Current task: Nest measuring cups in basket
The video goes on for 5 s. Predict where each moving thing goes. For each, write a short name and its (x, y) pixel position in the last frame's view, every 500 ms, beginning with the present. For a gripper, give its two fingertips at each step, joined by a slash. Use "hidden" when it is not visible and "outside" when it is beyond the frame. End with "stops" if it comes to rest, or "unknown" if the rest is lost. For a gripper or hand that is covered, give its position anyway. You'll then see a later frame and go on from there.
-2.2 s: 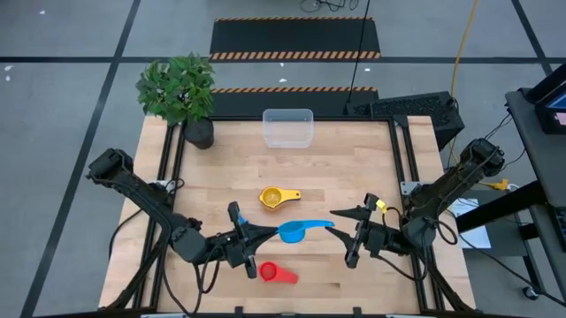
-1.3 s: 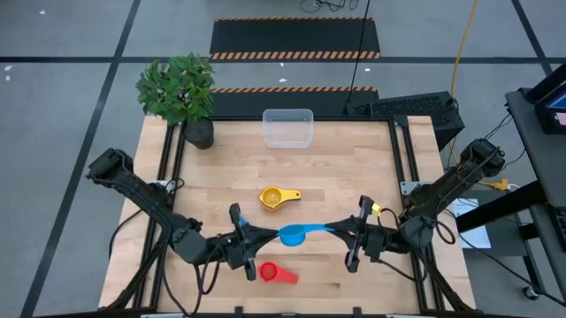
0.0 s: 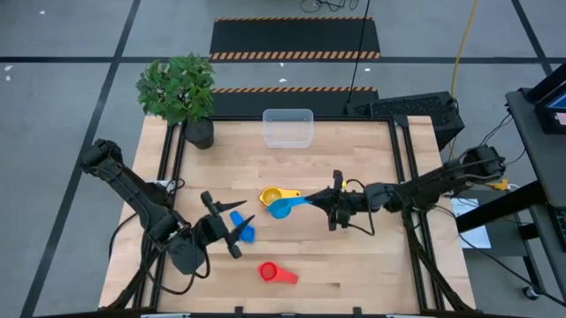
light blue measuring cup: (286, 207) (277, 188) (266, 188) (271, 191) (273, 192) (275, 192) stops
robot's left gripper: (248, 201)/(255, 215) (237, 188)/(246, 200) (237, 178)/(245, 189) (263, 191)/(268, 204) stops
robot's right gripper: (304, 199)/(304, 199) (294, 182)/(294, 182) (282, 180)/(282, 180) (285, 185)/(285, 185) (288, 185)/(288, 185) (288, 185)/(288, 185) (289, 187)/(288, 184) (289, 189)/(288, 182) (290, 191)/(289, 183) (290, 191)/(289, 183) (290, 189)/(290, 178)

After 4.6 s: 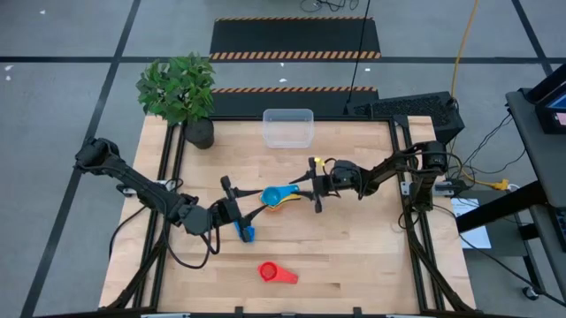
robot's left gripper: (263, 191)/(268, 204) (263, 190)/(268, 204) (265, 188)/(270, 202) (265, 188)/(270, 201) (265, 185)/(270, 198) (265, 187)/(270, 200) (265, 187)/(270, 200) (265, 187)/(270, 200) (265, 187)/(270, 200) (266, 193)/(271, 207) (280, 225)/(280, 239)
robot's right gripper: (290, 191)/(289, 183) (292, 190)/(292, 177) (295, 187)/(297, 171) (294, 191)/(296, 171) (289, 200)/(289, 180) (290, 204)/(288, 184) (292, 204)/(290, 186) (292, 200)/(291, 190) (292, 199)/(291, 191) (295, 199)/(294, 182) (298, 216)/(297, 198)

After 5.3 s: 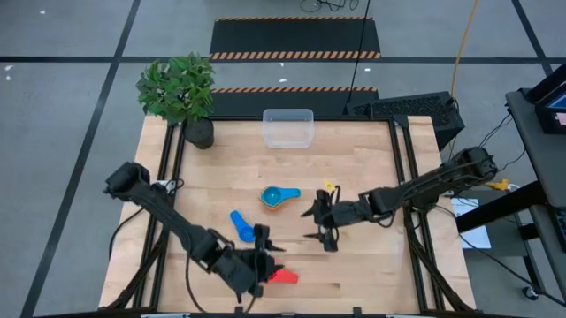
red measuring cup: (276, 273) (276, 273) (276, 273) (276, 273) (276, 273) (276, 273) (276, 273) (276, 273) (274, 276) (284, 283) (285, 279)
robot's left gripper: (285, 250)/(284, 264) (278, 280)/(277, 296) (281, 300)/(278, 315) (278, 295)/(275, 309) (272, 304)/outside (266, 292)/(260, 303) (261, 274)/(256, 285) (258, 270)/(252, 279) (258, 268)/(252, 278) (268, 272)/(262, 282) (265, 275)/(260, 286)
robot's right gripper: (303, 234)/(301, 215) (314, 262)/(313, 242) (320, 269)/(320, 249) (321, 266)/(321, 248) (322, 272)/(321, 253) stops

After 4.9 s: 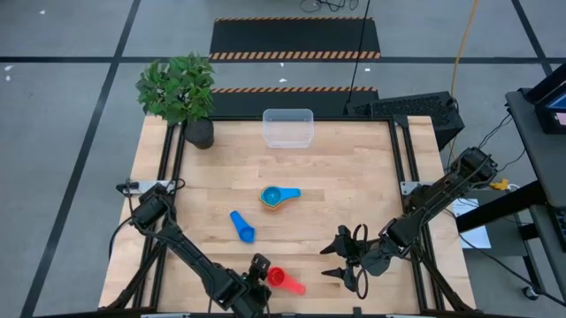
red measuring cup: (284, 280) (288, 274) (290, 272) (290, 272) (289, 271) (287, 269) (288, 268) (275, 279) (278, 254) (287, 245) (286, 248)
robot's left gripper: (266, 274)/(261, 284) (268, 283)/(262, 294) (281, 281)/(276, 292) (280, 276)/(275, 287) (282, 276)/(277, 287) (277, 278)/(274, 283) (278, 280)/(277, 282) (268, 291)/(267, 292) (268, 270)/(268, 271) (276, 260)/(276, 262) (275, 262)/(274, 264)
robot's right gripper: (322, 272)/(321, 253) (322, 273)/(321, 254) (322, 273)/(321, 254) (322, 273)/(321, 254) (322, 273)/(321, 254) (322, 273)/(321, 254) (323, 277)/(319, 256) (319, 275)/(314, 257) (312, 244)/(316, 230) (306, 238)/(308, 226) (305, 247)/(305, 234)

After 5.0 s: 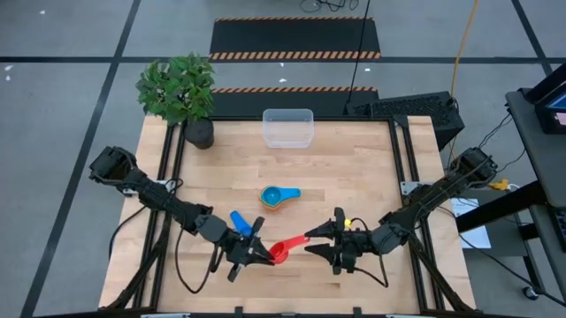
red measuring cup: (286, 248) (285, 248) (285, 248) (285, 248) (285, 238) (283, 224) (281, 210) (279, 196) (275, 193) stops
robot's left gripper: (275, 262)/(274, 264) (275, 262)/(274, 264) (274, 263)/(273, 264) (275, 261)/(274, 263) (281, 239)/(278, 249) (272, 224)/(272, 241) (270, 223)/(270, 240) (270, 223)/(271, 240) (271, 223)/(272, 240) (269, 227)/(270, 244) (269, 229)/(269, 246)
robot's right gripper: (305, 247)/(305, 234) (301, 245)/(300, 238) (301, 243)/(301, 240) (301, 242)/(301, 242) (301, 238)/(301, 238) (298, 219)/(298, 219) (300, 202)/(300, 202) (297, 192)/(297, 192) (288, 189)/(288, 189) stops

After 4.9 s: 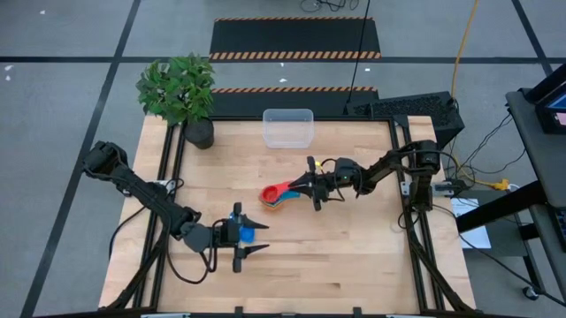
robot's left gripper: (269, 228)/(269, 246) (268, 229)/(268, 247) (270, 226)/(270, 243) (270, 224)/(271, 241) (269, 227)/(269, 244) (269, 228)/(269, 245) (269, 228)/(269, 245) (269, 228)/(269, 245) (264, 227)/(265, 244) (246, 222)/(247, 236) (227, 215)/(235, 224)
robot's right gripper: (288, 189)/(288, 186) (289, 192)/(288, 185) (297, 187)/(297, 175) (289, 197)/(288, 176) (289, 204)/(286, 184) (291, 203)/(288, 187) (291, 200)/(289, 190) (290, 199)/(289, 191) (293, 200)/(290, 186) (314, 200)/(311, 186) (328, 201)/(325, 187)

